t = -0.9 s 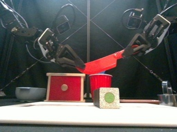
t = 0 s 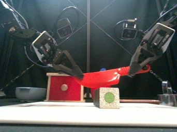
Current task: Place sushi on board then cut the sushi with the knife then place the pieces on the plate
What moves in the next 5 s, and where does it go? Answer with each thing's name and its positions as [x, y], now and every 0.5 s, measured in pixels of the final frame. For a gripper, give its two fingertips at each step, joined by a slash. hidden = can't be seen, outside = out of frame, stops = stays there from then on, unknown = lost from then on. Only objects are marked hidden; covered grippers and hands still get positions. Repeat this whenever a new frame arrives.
red plastic knife: [110, 77] [111, 80] [111, 80] [112, 86] [113, 92] [113, 95] [111, 90] [110, 76] [111, 78] [112, 83] [112, 89]
robot's left gripper: [77, 68]/[76, 66] [78, 70]/[77, 68] [78, 71]/[77, 69] [77, 74]/[77, 72] [77, 82]/[77, 81] [80, 85]/[79, 84] [81, 79]/[80, 77] [79, 64]/[78, 62] [76, 66]/[75, 63] [76, 71]/[75, 68] [75, 81]/[74, 80]
robot's right gripper: [131, 67]/[131, 68] [131, 71]/[131, 72] [131, 73]/[131, 74] [133, 78]/[133, 79] [135, 86]/[134, 87] [132, 89]/[132, 90] [129, 83]/[129, 84] [129, 69]/[128, 70] [131, 69]/[131, 71] [132, 72]/[131, 73] [136, 87]/[136, 88]

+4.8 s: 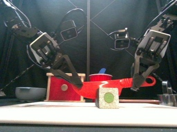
red plastic knife: [112, 88] [113, 91] [114, 85] [114, 72] [115, 72] [116, 77] [118, 81] [121, 86] [123, 91] [123, 84] [123, 70]
toy sushi piece with green centre: [108, 98] [110, 98] [111, 98] [111, 98] [111, 98] [111, 98] [111, 98] [111, 98] [114, 98] [116, 98] [116, 99]
robot's left gripper: [76, 75]/[75, 73] [76, 81]/[75, 80] [75, 75]/[74, 73] [76, 55]/[74, 52] [75, 61]/[72, 58] [75, 61]/[73, 58] [76, 64]/[73, 61] [76, 70]/[73, 67] [76, 75]/[74, 73] [74, 73]/[71, 70] [80, 55]/[77, 51]
robot's right gripper: [134, 79]/[134, 80] [138, 87]/[138, 88] [138, 83]/[137, 84] [135, 63]/[134, 65] [139, 64]/[138, 66] [142, 67]/[141, 69] [143, 69]/[143, 71] [146, 76]/[145, 77] [152, 85]/[150, 87] [155, 81]/[154, 83] [146, 66]/[144, 68]

